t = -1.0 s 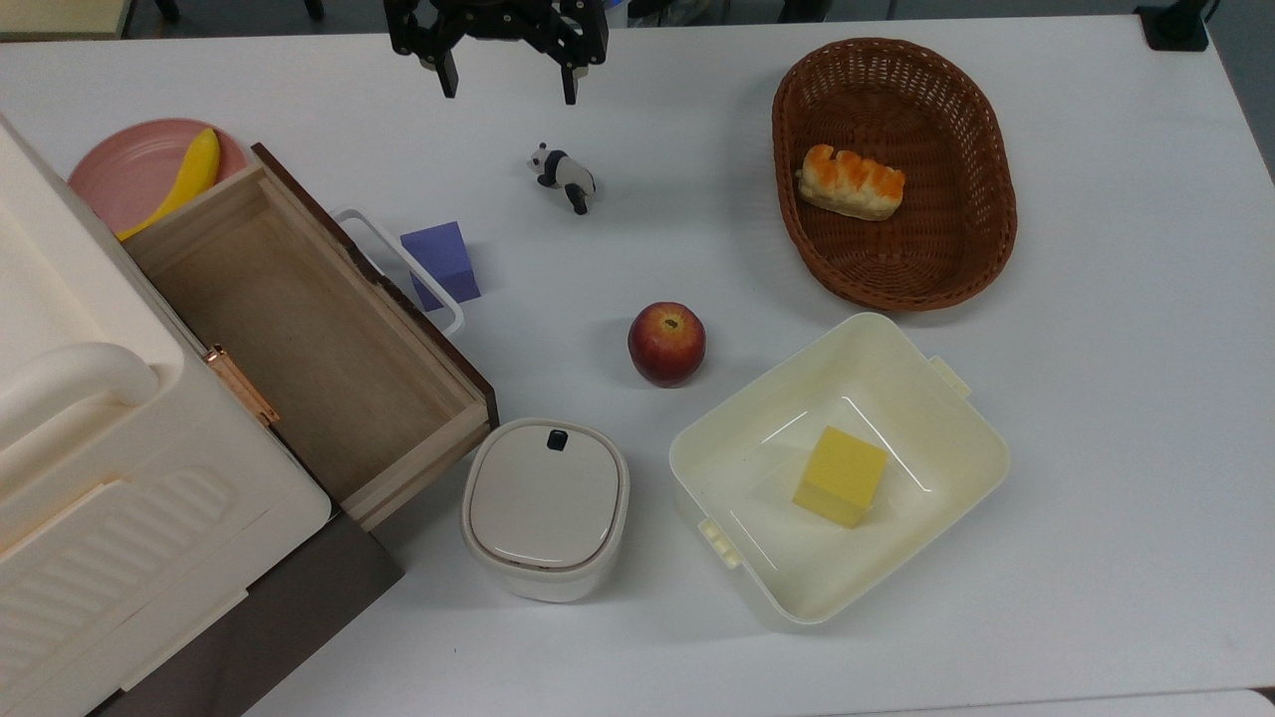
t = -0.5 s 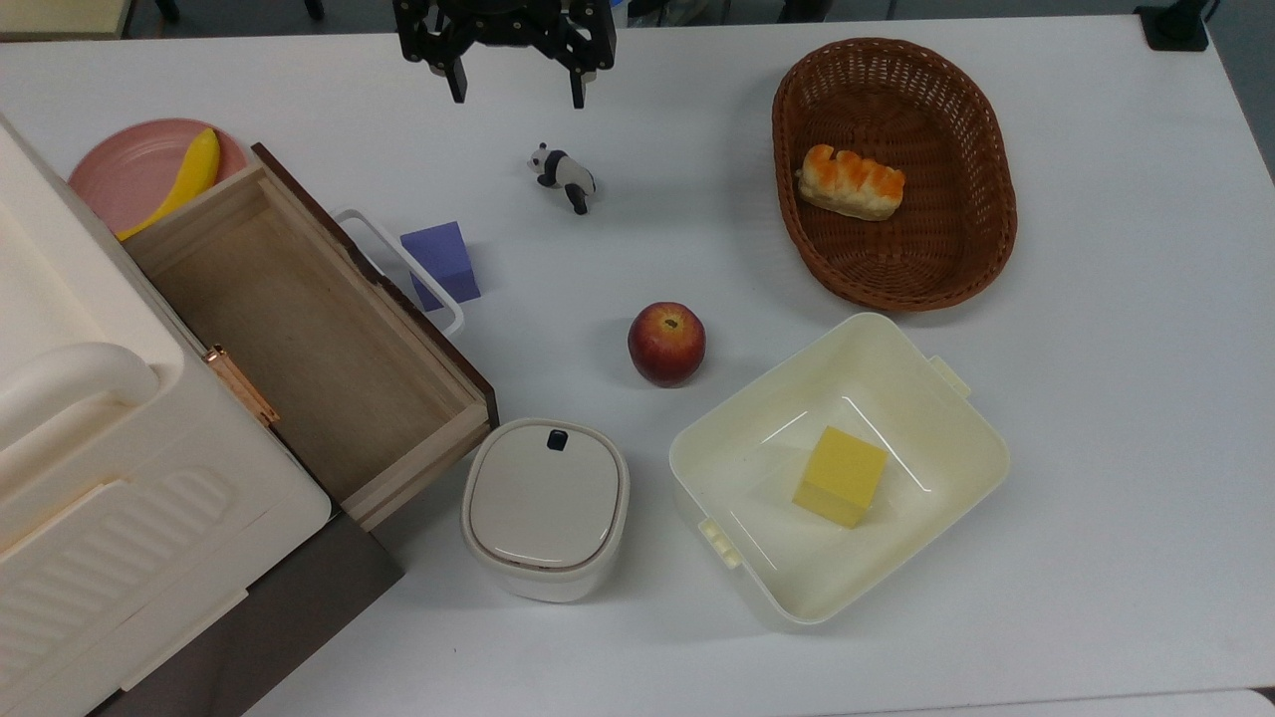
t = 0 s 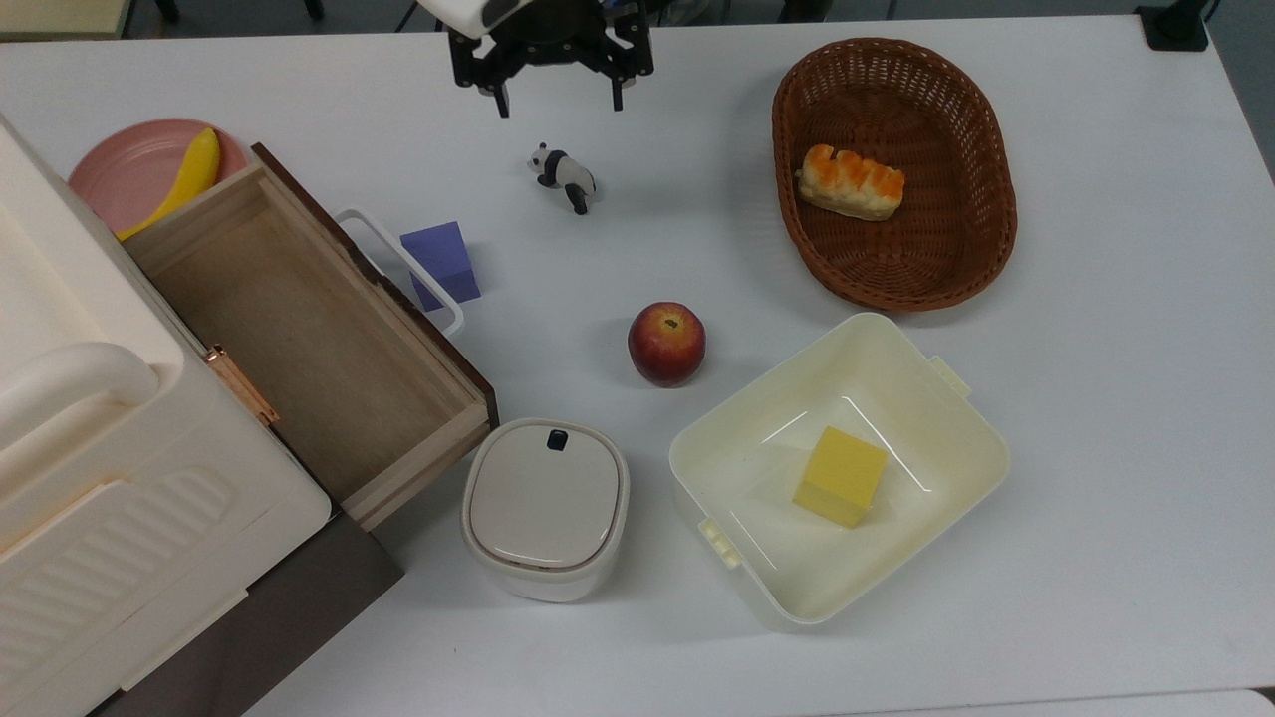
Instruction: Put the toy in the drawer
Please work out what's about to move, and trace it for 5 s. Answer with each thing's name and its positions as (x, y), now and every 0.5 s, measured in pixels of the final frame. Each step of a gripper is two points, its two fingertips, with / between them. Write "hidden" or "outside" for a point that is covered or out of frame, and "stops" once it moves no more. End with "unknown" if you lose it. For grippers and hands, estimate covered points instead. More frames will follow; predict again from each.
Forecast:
black and white panda toy: (564, 177) (564, 177) (564, 177) (564, 177) (564, 177) (564, 177) (564, 177) (569, 181) (573, 195) (592, 212) (477, 225)
gripper: (508, 107)/(612, 100) (523, 109)/(615, 95) (532, 156)/(610, 127) (536, 169)/(610, 137) (535, 172)/(606, 141) (532, 165)/(604, 134) (536, 179)/(605, 147) (554, 181)/(583, 168) (555, 193)/(586, 180) (567, 214)/(605, 205) (468, 215)/(515, 212)

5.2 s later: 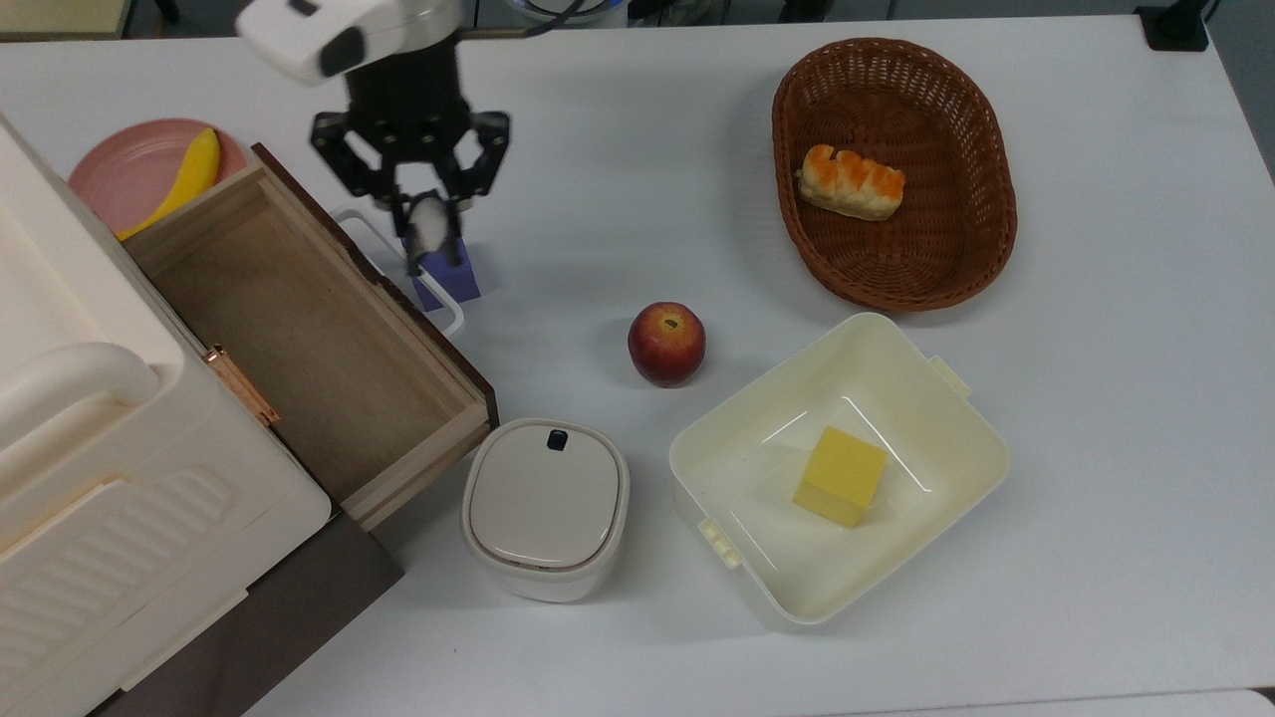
black and white panda toy: (428, 229) (330, 263) (303, 286) (311, 313) (318, 321) stops
gripper: (403, 230)/(451, 229) (301, 268)/(348, 272) (283, 289)/(328, 294) (294, 310)/(338, 315) (259, 301)/(360, 312) (292, 250)/(406, 265) (435, 126)/(547, 135) (419, 79)/(531, 90) (441, 78)/(555, 87) (461, 78)/(575, 85) (458, 75)/(571, 81)

